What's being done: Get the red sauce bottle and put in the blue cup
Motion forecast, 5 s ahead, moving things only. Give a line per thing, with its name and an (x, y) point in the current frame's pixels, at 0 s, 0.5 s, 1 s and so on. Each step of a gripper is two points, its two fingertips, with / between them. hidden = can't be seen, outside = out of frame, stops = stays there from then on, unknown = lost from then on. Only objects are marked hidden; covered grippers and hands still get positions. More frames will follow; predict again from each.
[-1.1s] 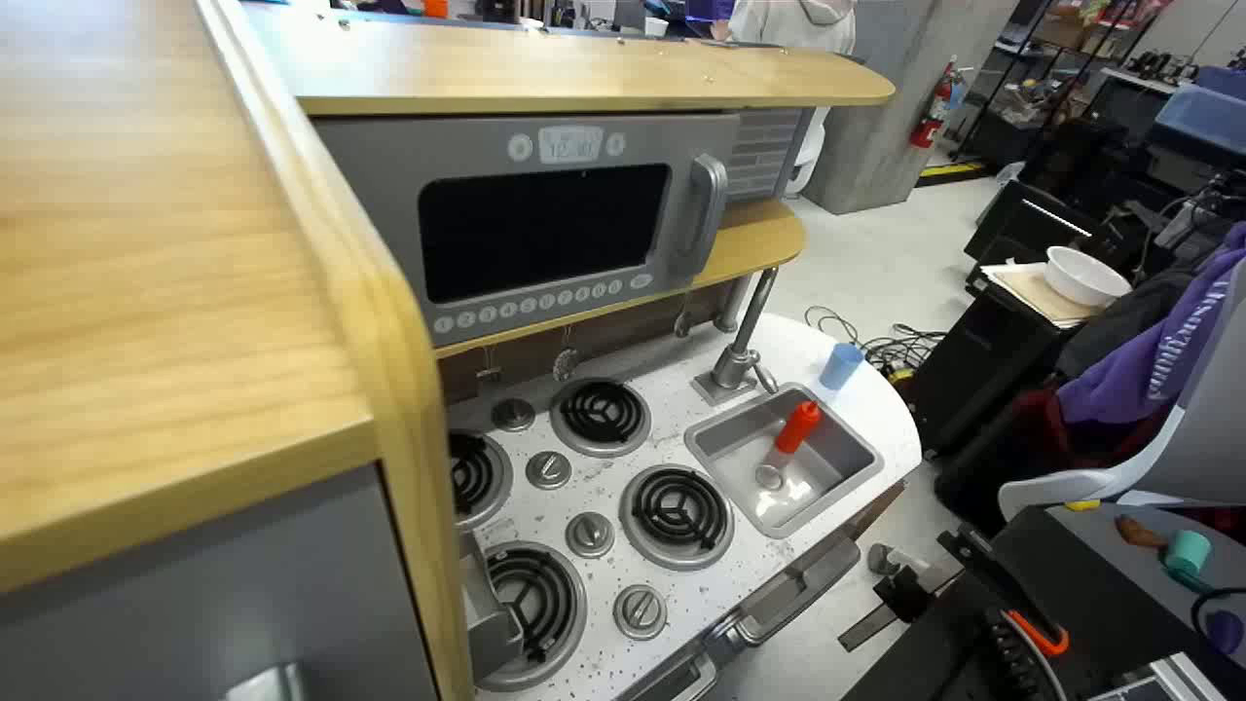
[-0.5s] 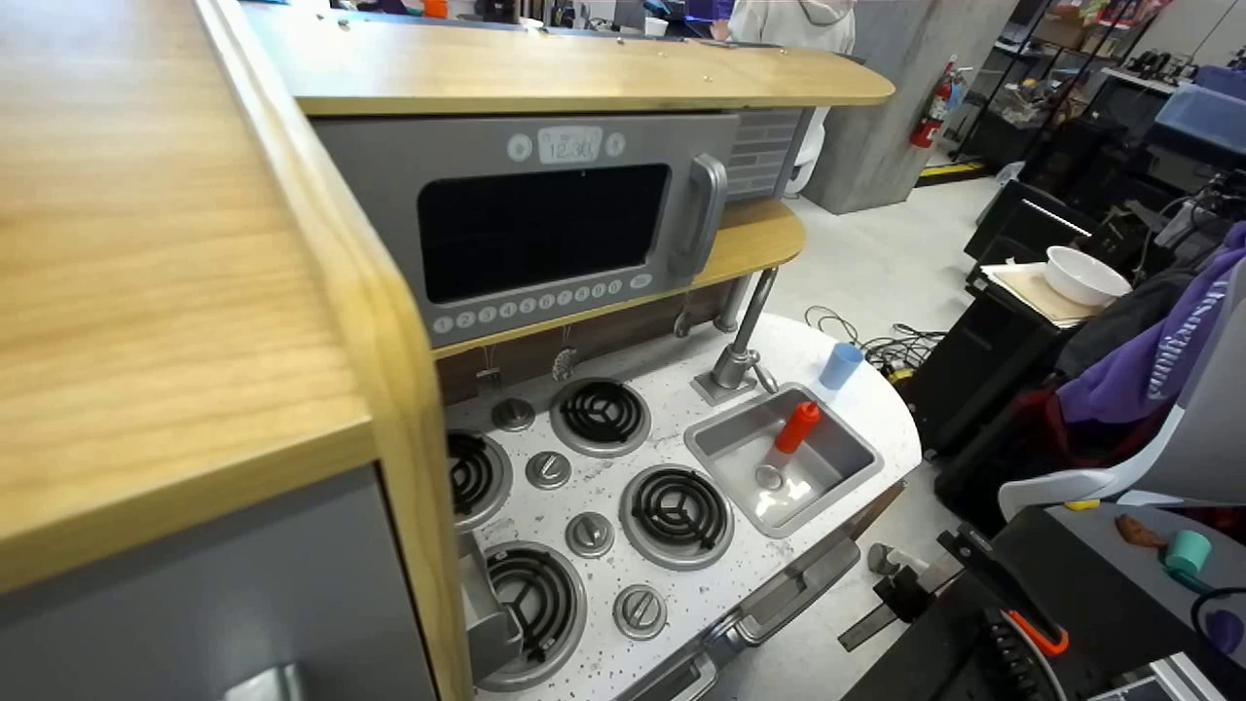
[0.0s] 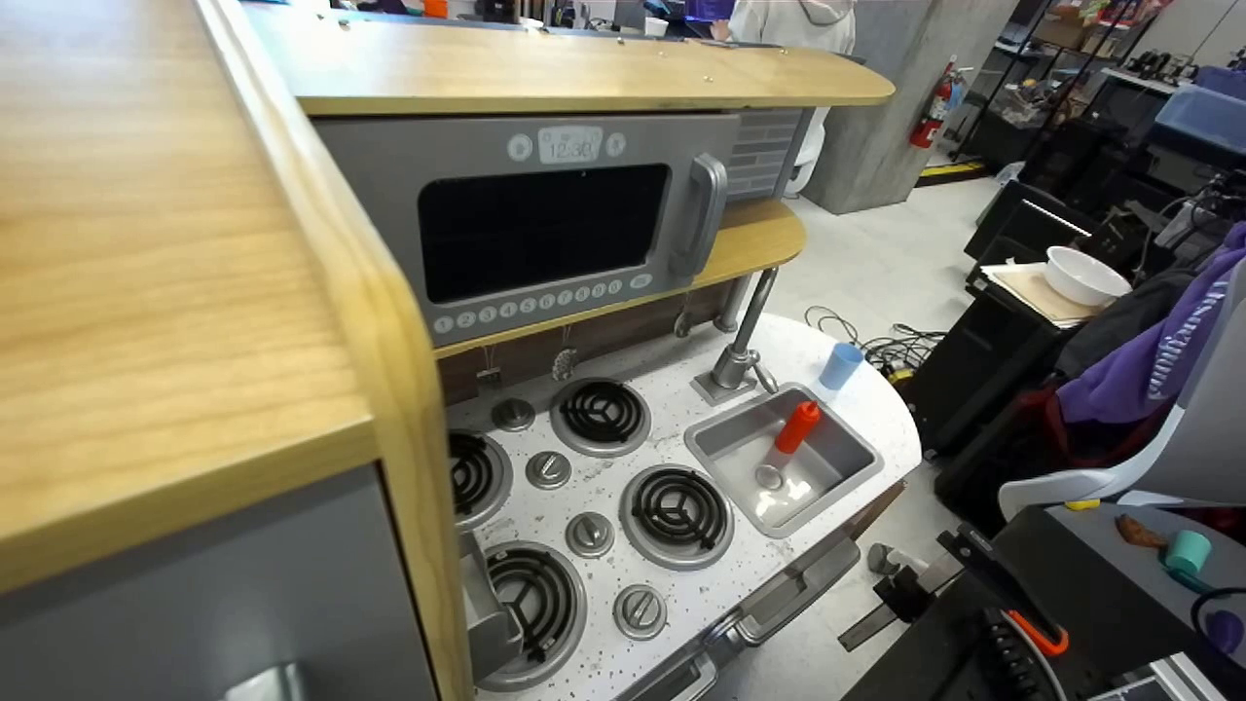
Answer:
gripper: outside outside outside (1117, 82)/(1010, 65) (974, 224)/(887, 224) (954, 295)/(875, 303) (916, 358)/(847, 370) (891, 413)/(830, 428) (871, 422)/(816, 441) (844, 409)/(797, 433) (830, 403)/(786, 428)

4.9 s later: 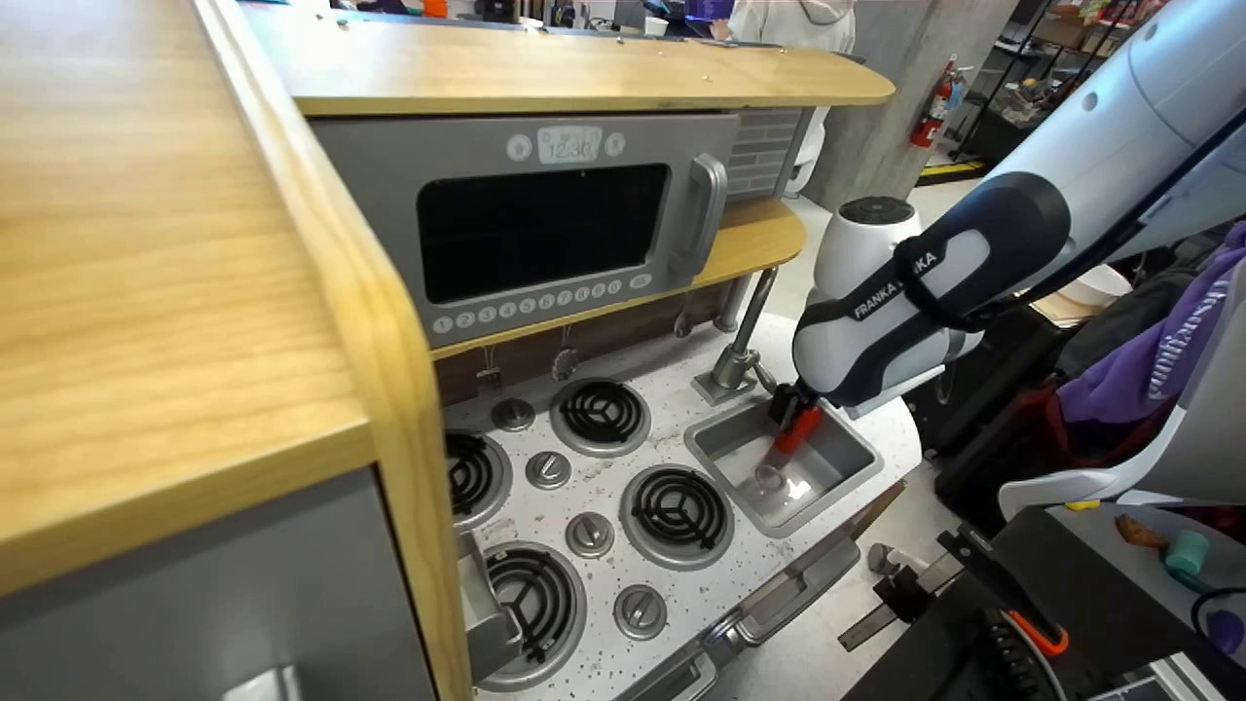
red sauce bottle: (796, 426) (799, 426) (808, 425) (836, 389) (880, 348) (887, 334) (877, 331) (868, 328) (856, 346) (845, 362) (845, 362)
gripper: (833, 404)/(789, 429) (821, 407)/(786, 427) (819, 419)/(802, 430) (841, 391)/(823, 400) (900, 343)/(880, 347) (896, 329)/(874, 330) (880, 326)/(857, 324) (882, 328)/(859, 326) (890, 330)/(847, 325) (907, 327)/(851, 323) (932, 325)/(884, 336)

